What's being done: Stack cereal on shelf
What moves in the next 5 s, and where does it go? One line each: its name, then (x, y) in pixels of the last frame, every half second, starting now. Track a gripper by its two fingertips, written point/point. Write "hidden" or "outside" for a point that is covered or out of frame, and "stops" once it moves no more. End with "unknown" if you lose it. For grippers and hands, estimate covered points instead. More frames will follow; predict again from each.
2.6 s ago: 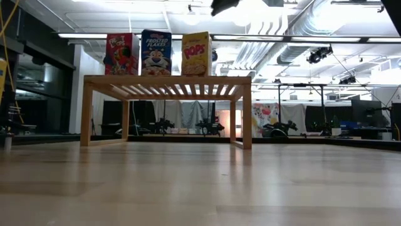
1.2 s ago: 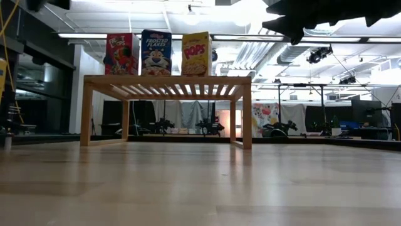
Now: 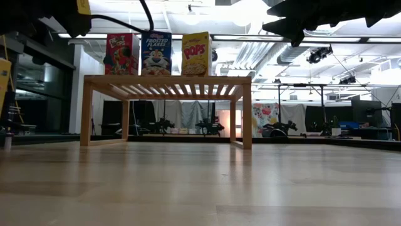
yellow Pops cereal box: (3, 91) (7, 95) (11, 97) (7, 95) (3, 98) (2, 101) (3, 104) stops
robot's left gripper: outside outside (21, 70)/(21, 70) outside outside (11, 36)/(7, 34) (55, 59)/(14, 53) (51, 36)/(6, 22) (6, 26)/(20, 19) outside/(20, 49) outside/(1, 60)
robot's right gripper: (266, 13)/(262, 27) (266, 13)/(262, 27) (266, 13)/(262, 27) (266, 13)/(262, 27) (266, 12)/(262, 26) (266, 12)/(262, 26) (265, 13)/(262, 26) (265, 14)/(262, 27) (265, 15)/(262, 28) (268, 23)/(264, 37) (268, 23)/(264, 37)

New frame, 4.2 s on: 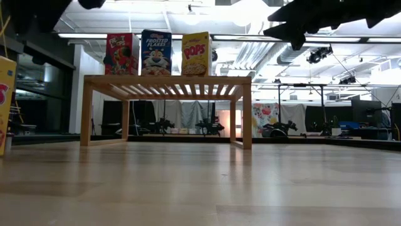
yellow Pops cereal box: (4, 104) (4, 104) (4, 104) (1, 107) (6, 105) (9, 104) (62, 75) (128, 38) (183, 8) (185, 3) (195, 1)
robot's left gripper: (19, 35)/(41, 34) outside/(11, 55) outside/(1, 60) outside outside/(19, 82) outside/(18, 83) (89, 43)/(97, 39) outside outside outside outside
robot's right gripper: (267, 18)/(263, 32) (268, 23)/(264, 37) (268, 23)/(264, 37) (268, 24)/(265, 38) (268, 24)/(265, 38) (268, 24)/(265, 38) (267, 18)/(263, 32) outside outside/(225, 7) outside/(198, 9) outside/(199, 15)

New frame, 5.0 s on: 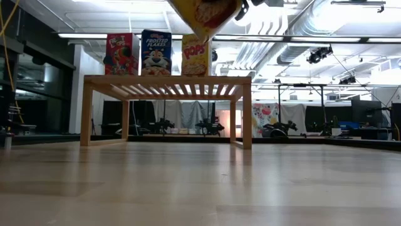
yellow Pops cereal box: (195, 1) (225, 30) (255, 58) (258, 26) (246, 27) (222, 48) (212, 55) (208, 58) (208, 59) (210, 60) (211, 61)
robot's right gripper: outside/(199, 15) (205, 4)/(202, 11) (256, 61)/(250, 65) outside/(259, 5) (239, 31)/(242, 35) (216, 54)/(218, 58) (207, 61)/(209, 65) (204, 65)/(207, 68) (204, 71)/(206, 74) (203, 70)/(207, 77) (211, 70)/(215, 77)

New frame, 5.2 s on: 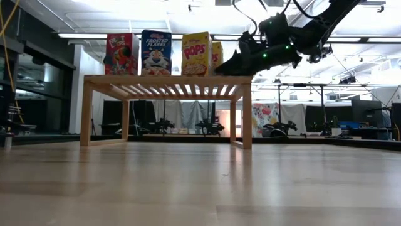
robot's left gripper: outside outside outside outside outside (166, 5)/outside (149, 8)/(151, 3) (148, 56)/(148, 56) (147, 61)/(147, 61) (151, 47)/(151, 47) outside
robot's right gripper: (215, 71)/(218, 77) (227, 65)/(229, 71) (224, 74)/(224, 74) (222, 70)/(222, 70) (221, 66)/(221, 66) (220, 68)/(220, 68) (221, 72)/(221, 72) stops

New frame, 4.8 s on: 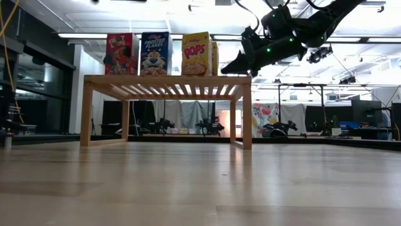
robot's left gripper: (145, 2)/(145, 2) outside (117, 9)/(117, 9) (100, 43)/(100, 43) (101, 46)/(101, 46) (111, 54)/(111, 54) (112, 52)/(112, 52) (105, 40)/(105, 40) stops
robot's right gripper: (221, 72)/(221, 72) (226, 63)/(226, 63) (227, 63)/(227, 63) (227, 65)/(227, 65) (228, 66)/(228, 66) (228, 68)/(228, 68) (228, 69)/(228, 69) (226, 60)/(226, 60) (220, 60)/(220, 60) (219, 57)/(219, 57) (216, 58)/(216, 58)

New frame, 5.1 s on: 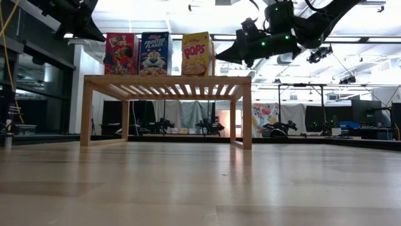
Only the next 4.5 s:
robot's left gripper: (105, 41)/(105, 41) (106, 29)/(106, 29) (126, 10)/(126, 10) (112, 28)/(112, 28) (100, 33)/(100, 33) (101, 45)/(101, 45) (101, 52)/(101, 52) (101, 53)/(101, 53) (101, 53)/(101, 53) (101, 57)/(101, 57)
robot's right gripper: (216, 58)/(216, 58) (229, 50)/(229, 50) (237, 34)/(237, 34) (238, 38)/(238, 38) (242, 37)/(242, 37) (267, 31)/(267, 31) (282, 54)/(282, 54) (297, 61)/(297, 61) (316, 55)/(316, 55) (310, 64)/(310, 64)

